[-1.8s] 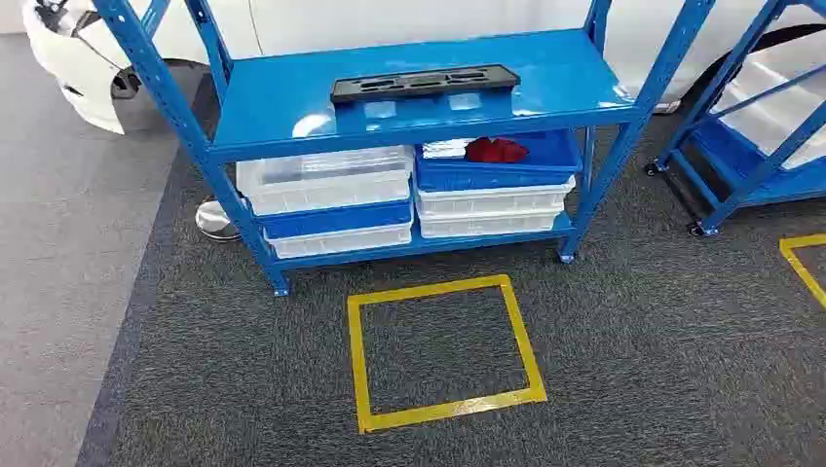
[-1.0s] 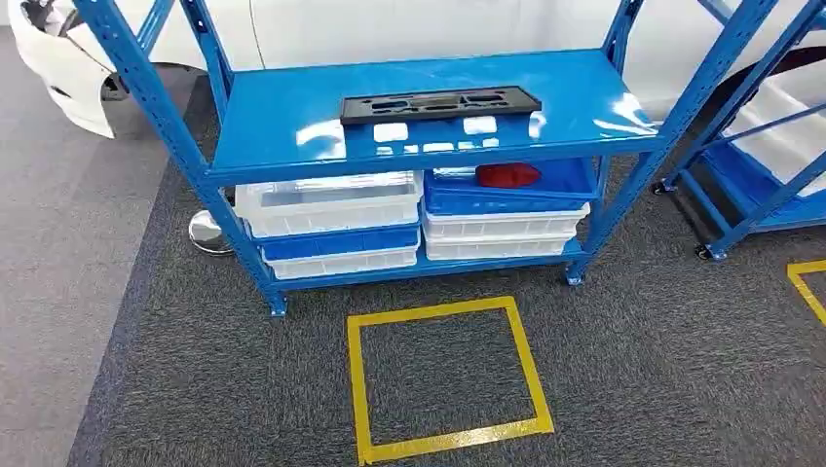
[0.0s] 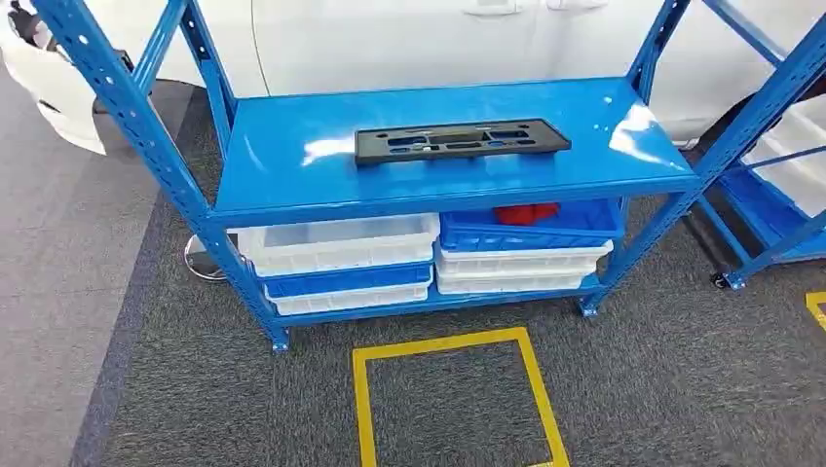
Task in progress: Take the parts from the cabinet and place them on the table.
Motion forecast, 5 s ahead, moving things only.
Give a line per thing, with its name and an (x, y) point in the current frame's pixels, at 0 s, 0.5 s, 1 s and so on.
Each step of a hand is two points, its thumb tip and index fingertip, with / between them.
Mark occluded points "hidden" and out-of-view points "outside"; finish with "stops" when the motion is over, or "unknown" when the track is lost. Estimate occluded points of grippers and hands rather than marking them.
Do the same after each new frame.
black plastic license plate holder: (461, 141) (466, 150) (479, 149) (480, 148) (479, 148) (479, 148) (479, 147) (479, 147) (479, 147) (469, 146) (465, 149)
right robot hand: outside outside outside outside outside outside (680, 124)/(716, 0) (574, 118)/(586, 0) (494, 136)/(475, 26) (488, 149)/(471, 52) (494, 157)/(479, 67)

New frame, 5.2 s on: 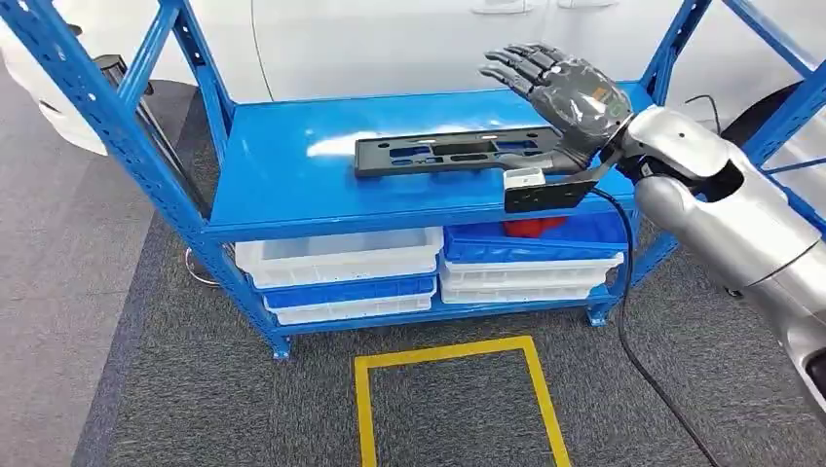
black plastic license plate holder: (465, 151) (460, 152) (462, 159) (463, 179) (463, 218) (475, 236) (465, 237) (467, 237) (470, 236) (470, 236) (464, 232)
right robot hand: (497, 159)/(480, 70) (502, 157)/(485, 68) (497, 155)/(475, 67) (498, 157)/(478, 68) (496, 160)/(472, 71) (490, 158)/(464, 76) (493, 191)/(463, 125) (502, 224)/(475, 161) (511, 257)/(487, 197) (491, 295)/(472, 233) (466, 297)/(451, 237)

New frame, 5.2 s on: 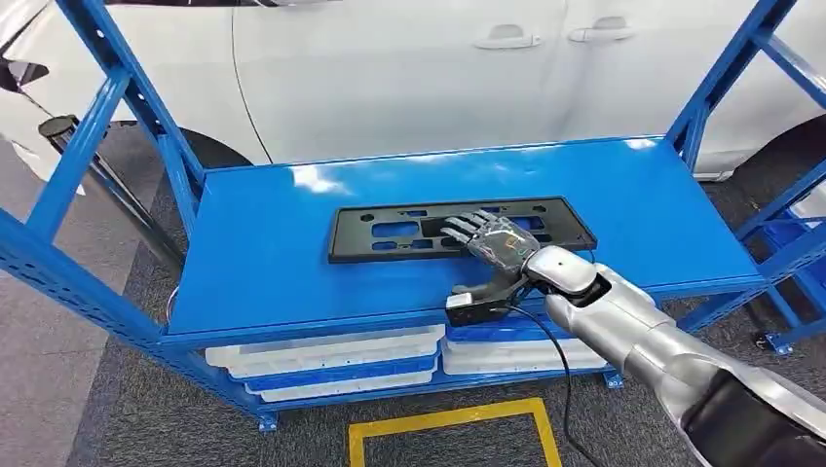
right robot hand: (454, 289)/(441, 230) (449, 279)/(438, 221) (444, 268)/(434, 213) (444, 264)/(433, 209) (448, 269)/(433, 213) (449, 269)/(430, 215) (451, 268)/(430, 216) (456, 264)/(432, 215) (463, 261)/(442, 220) (467, 257)/(453, 232) (469, 253)/(452, 229)

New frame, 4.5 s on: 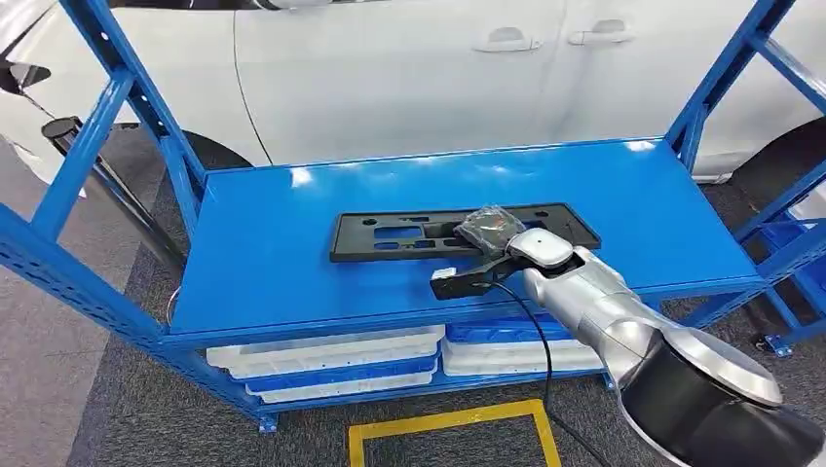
black plastic license plate holder: (465, 232) (465, 231) (492, 171) (527, 96) (561, 21) (601, 61) (641, 129) (592, 203) (541, 230) (505, 243) (489, 253)
right robot hand: (467, 257)/(453, 232) (469, 253)/(452, 229) (512, 187)/(505, 167) (565, 105)/(572, 91) (618, 23)/(638, 15) (641, 99)/(666, 89) (656, 215)/(684, 200) (598, 279)/(627, 262) (534, 315)/(567, 301) (488, 313)/(519, 303) (474, 337)/(511, 317)

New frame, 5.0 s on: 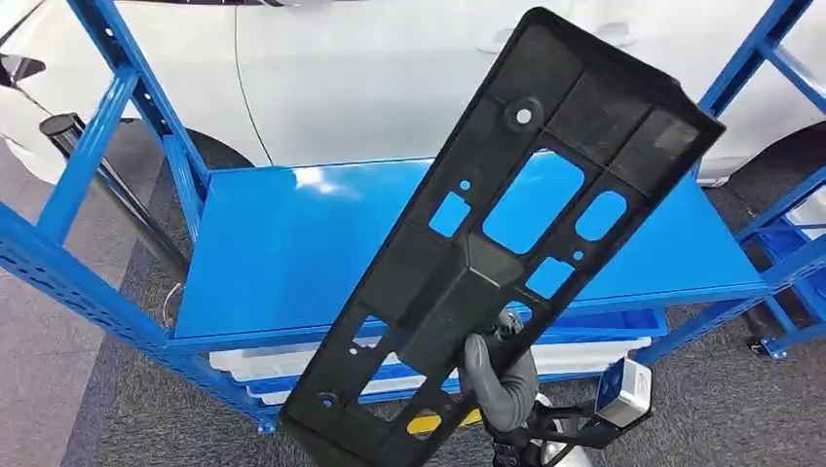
right robot hand: (474, 337)/(511, 317) (471, 338)/(507, 320) (468, 340)/(504, 323) (466, 337)/(501, 320) (466, 331)/(501, 315) (470, 325)/(504, 312) stops

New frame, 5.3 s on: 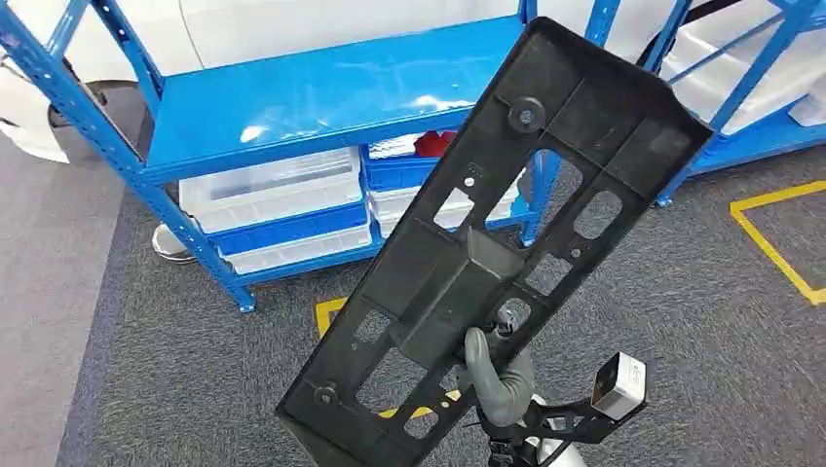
black plastic license plate holder: (484, 249) (484, 253) (486, 252) (488, 252) (490, 252) (494, 250) (505, 248) stops
right robot hand: (474, 329)/(506, 320) (475, 333)/(506, 325) (474, 332)/(507, 323) (479, 332)/(509, 323) (483, 332)/(512, 324) (485, 330)/(515, 323) (496, 325)/(525, 318) (497, 328)/(525, 321) (497, 334)/(525, 328) (498, 334)/(526, 325) (497, 329)/(524, 320)

